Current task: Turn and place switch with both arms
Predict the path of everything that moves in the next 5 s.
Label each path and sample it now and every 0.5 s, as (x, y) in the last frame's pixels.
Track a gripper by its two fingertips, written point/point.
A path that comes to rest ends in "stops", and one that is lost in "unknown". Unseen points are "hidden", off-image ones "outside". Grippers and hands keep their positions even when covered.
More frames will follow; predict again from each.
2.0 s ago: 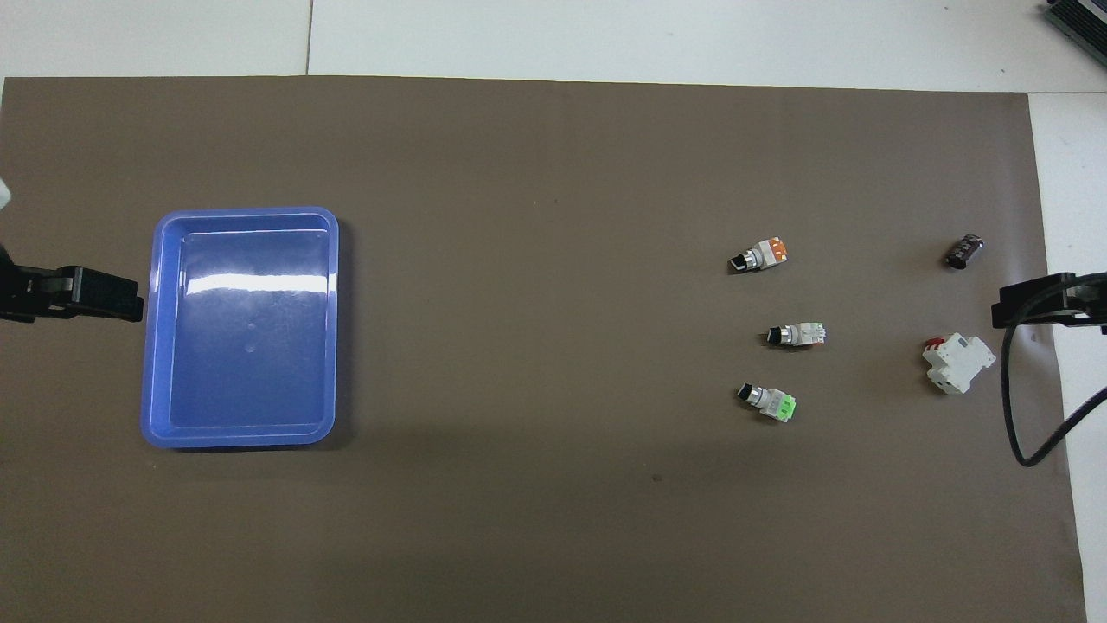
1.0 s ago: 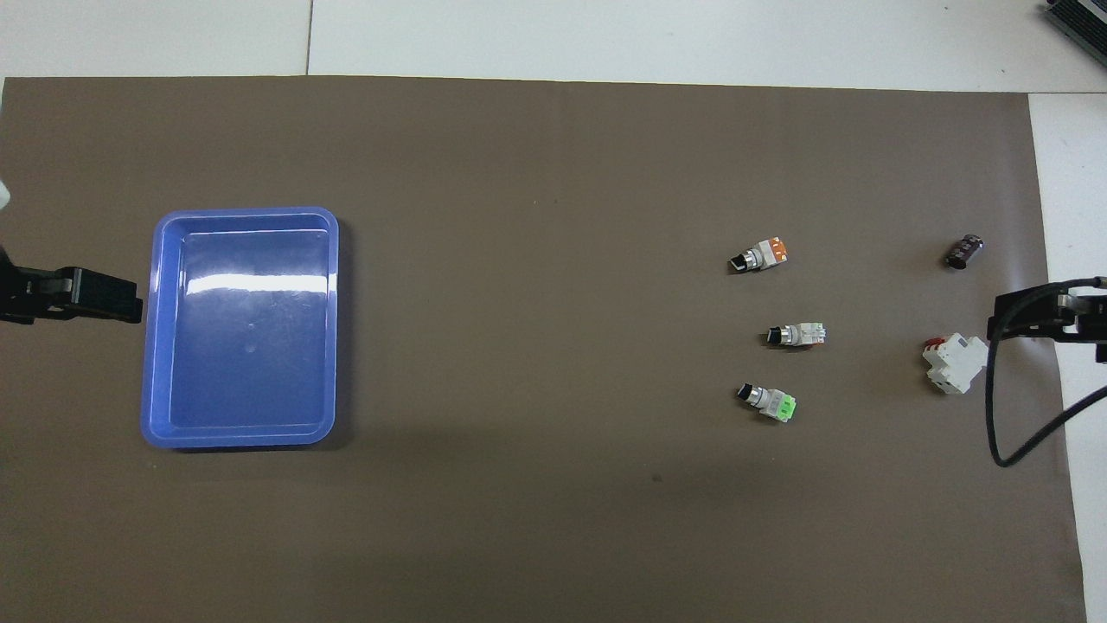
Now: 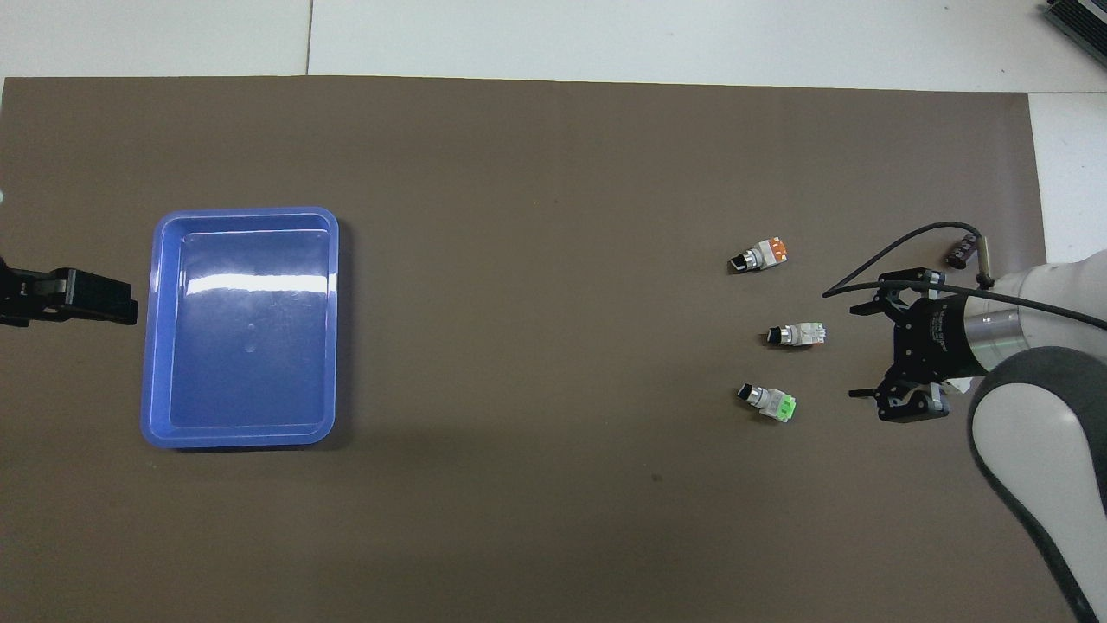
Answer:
green and white selector switch: (768, 401) (768, 401) (768, 401) (769, 403) (773, 408) (758, 383) (724, 391) (624, 366) (477, 353) (402, 351) (381, 348)
robot's left gripper: (125, 312)/(24, 315) (125, 312)/(23, 315) (125, 312)/(23, 315) (125, 312)/(23, 315) (125, 312)/(23, 315) (125, 312)/(23, 315) (125, 312)/(23, 315) (125, 312)/(23, 315) (125, 319)/(24, 321) (160, 345)/(64, 353) (223, 315)/(149, 376)
robot's right gripper: (848, 398)/(849, 322) (795, 397)/(796, 334) (774, 437)/(771, 377) (770, 451)/(766, 392) (768, 432)/(764, 405) (751, 409)/(747, 380) (715, 420)/(709, 383) (613, 391)/(611, 352) (460, 380)/(463, 340) (392, 373)/(401, 331) (369, 370)/(380, 330)

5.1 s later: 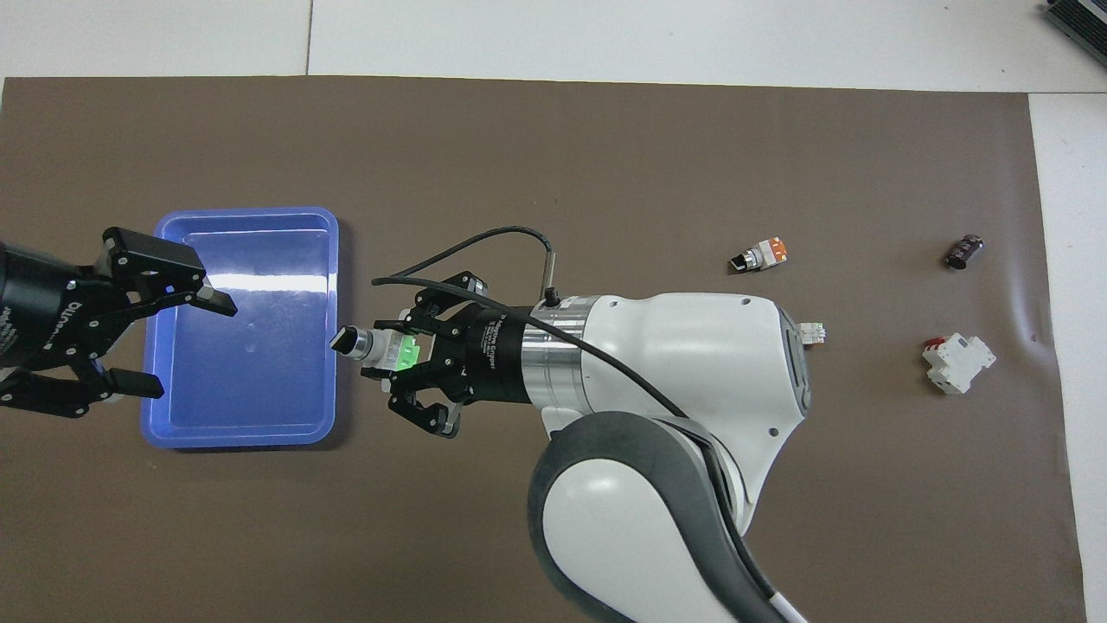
green and white selector switch: (377, 348) (366, 357) (355, 369) (349, 372) (353, 363) (363, 348) stops
robot's left gripper: (226, 308)/(157, 382) (232, 264)/(209, 371) (247, 256)/(266, 351) (264, 305)/(296, 379) (278, 322)/(306, 394) (308, 344)/(321, 383) (308, 328)/(320, 367) (312, 300)/(327, 336) (319, 313)/(330, 347) (330, 323)/(341, 358) (329, 328)/(336, 353)
robot's right gripper: (367, 370)/(378, 329) (360, 376)/(371, 336) (351, 390)/(362, 349) (340, 394)/(351, 353) (343, 387)/(355, 346) (353, 370)/(366, 330) (363, 356)/(377, 316) (360, 360)/(372, 320) stops

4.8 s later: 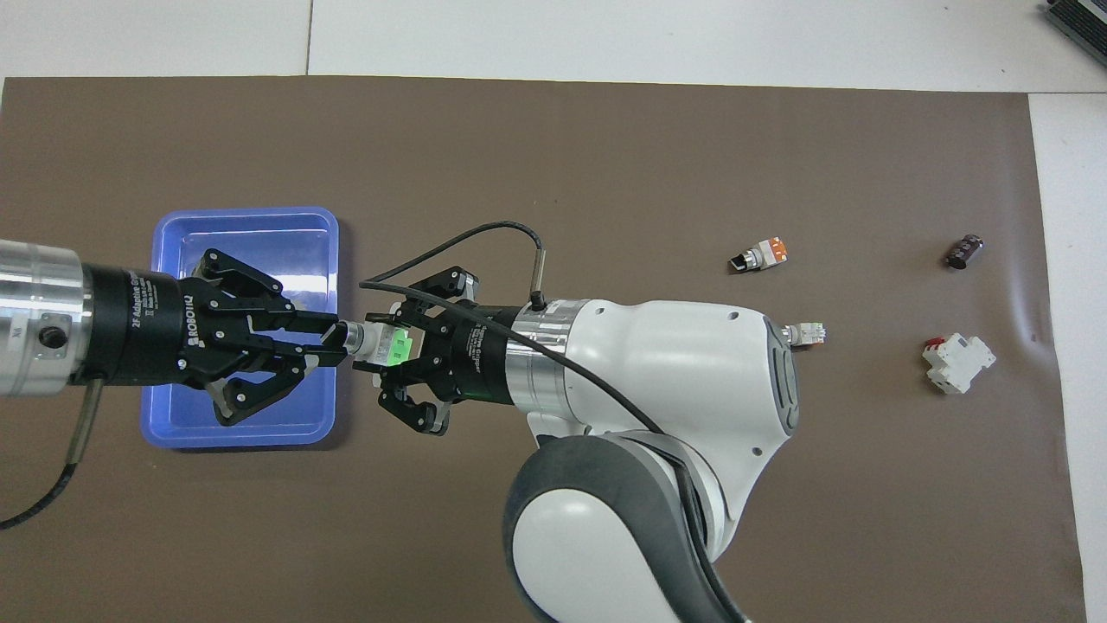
green and white selector switch: (370, 341) (367, 346) (366, 347) (364, 350) (361, 352) (360, 356) (360, 358) (355, 365) (327, 376) (280, 375) (258, 373)
robot's left gripper: (330, 325)/(338, 354) (329, 332)/(332, 342) (330, 332)/(331, 344) (330, 336)/(327, 347) (329, 341)/(323, 348) (330, 347)/(323, 351) (330, 351)/(322, 352) (324, 359)/(316, 359) (297, 372)/(290, 371) (248, 371)/(241, 367) (235, 371)/(228, 366)
robot's right gripper: (359, 362)/(371, 321) (357, 365)/(368, 324) (357, 366)/(368, 325) (355, 369)/(366, 328) (353, 372)/(364, 331) (353, 376)/(364, 335) (353, 379)/(363, 339) (348, 386)/(358, 345) (364, 384)/(381, 306) (426, 386)/(421, 288) (568, 358)/(528, 275)

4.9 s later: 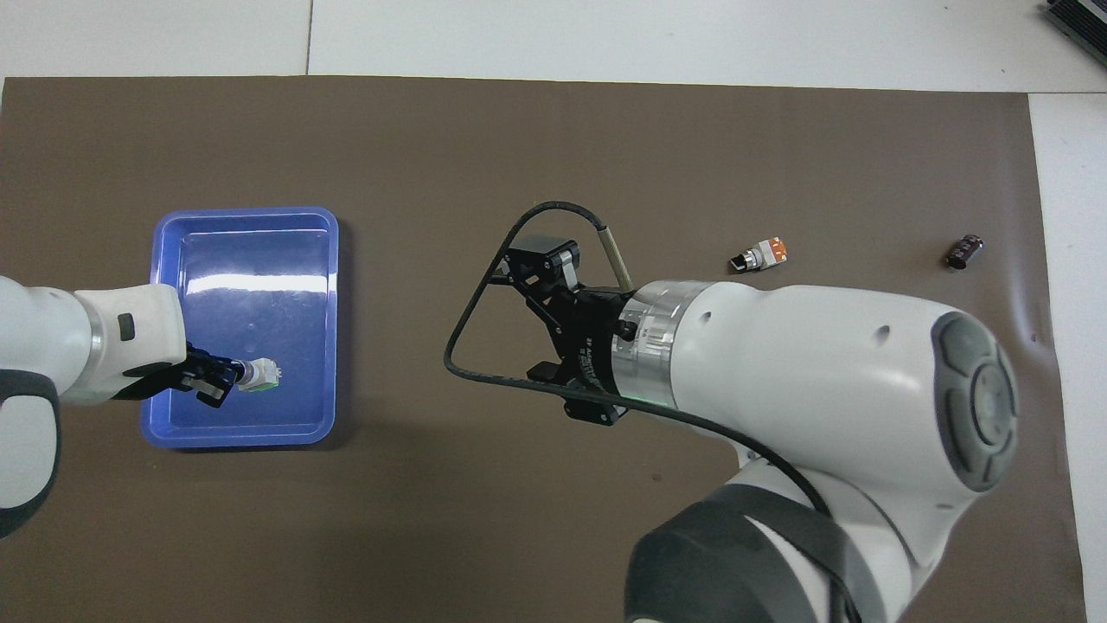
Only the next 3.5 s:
green and white selector switch: (254, 374) (273, 369) stops
robot's left gripper: (232, 372)/(225, 367) (256, 365)/(250, 361) (267, 366)/(231, 339) (222, 368)/(153, 346) (150, 302)/(61, 284) (130, 304)/(35, 291) (129, 318)/(29, 316) (109, 303)/(5, 301)
robot's right gripper: (532, 365)/(499, 276) (744, 336)/(686, 274) (924, 303)/(840, 279) (1016, 319)/(922, 300) (1039, 316)/(943, 302) stops

